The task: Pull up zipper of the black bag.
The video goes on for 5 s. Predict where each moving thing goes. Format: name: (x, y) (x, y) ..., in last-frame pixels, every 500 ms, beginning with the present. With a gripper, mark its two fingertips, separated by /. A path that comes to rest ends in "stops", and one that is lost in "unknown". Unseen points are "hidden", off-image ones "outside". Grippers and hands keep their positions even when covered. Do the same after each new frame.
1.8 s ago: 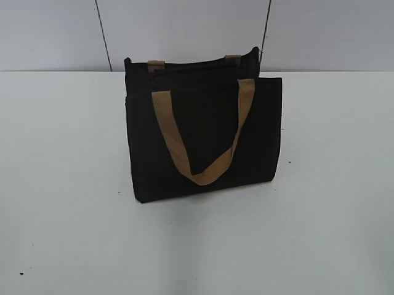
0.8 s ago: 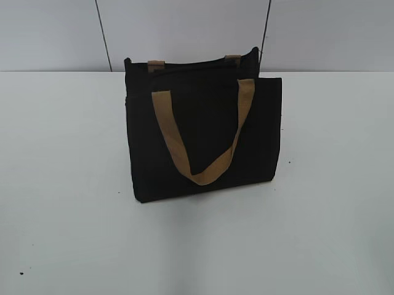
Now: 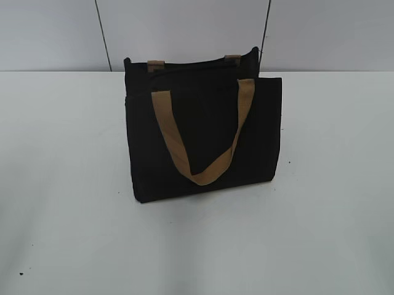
robot's left gripper: outside (10, 100)/(35, 109) (54, 105)/(67, 118) (99, 128)/(106, 143) (129, 130)/(135, 146) (139, 132)/(144, 149) (141, 137)/(143, 141) (139, 128)/(140, 130) (129, 113)/(130, 114) stops
robot's right gripper: outside outside outside outside outside outside outside outside outside outside (139, 15)/outside

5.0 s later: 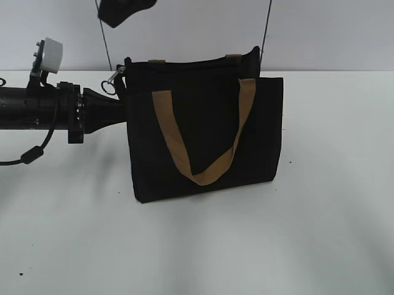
black tote bag with tan handles: (203, 127) (203, 127) (203, 127) (202, 127) (202, 126) (201, 126) (202, 126) (202, 124) (200, 122) (193, 121) (188, 119)
metal zipper pull with ring: (112, 82) (112, 79) (111, 77) (111, 74) (111, 67) (110, 60) (116, 59) (139, 53) (143, 50) (158, 51) (195, 44)
robot's left gripper: (132, 112)/(132, 113) (129, 106)/(130, 107) (129, 105)/(129, 106) (128, 104)/(129, 106) (118, 98)/(119, 99) (117, 100)/(118, 101) (116, 108)/(116, 109) (116, 110)/(116, 111) (99, 105)/(100, 106) (80, 107)/(81, 108) (68, 115)/(69, 117)
robot's right gripper: (133, 18)/outside (109, 42)/(117, 23) (112, 63)/(118, 47) (116, 74)/(120, 61) (126, 69)/(126, 66) (120, 58)/(121, 55) (129, 51)/(129, 50) (165, 39)/(165, 39) (168, 37)/(168, 37) (176, 38)/(176, 38) (223, 34)/(223, 34)

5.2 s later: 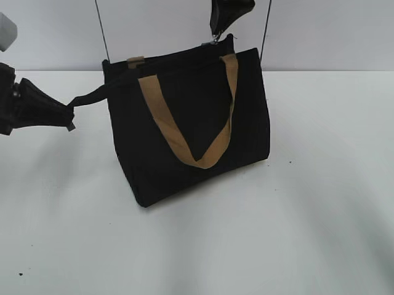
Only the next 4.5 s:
black tote bag with tan handles: (187, 118) (193, 119) (195, 123) stops
metal zipper pull with ring: (215, 39) (224, 45) (226, 53) stops
robot's left gripper: (68, 114)/(68, 115) (72, 105)/(72, 106) (57, 76)/(71, 89) outside outside outside stops
robot's right gripper: (242, 30)/(242, 30) (248, 28)/(252, 28) outside outside outside outside outside outside stops

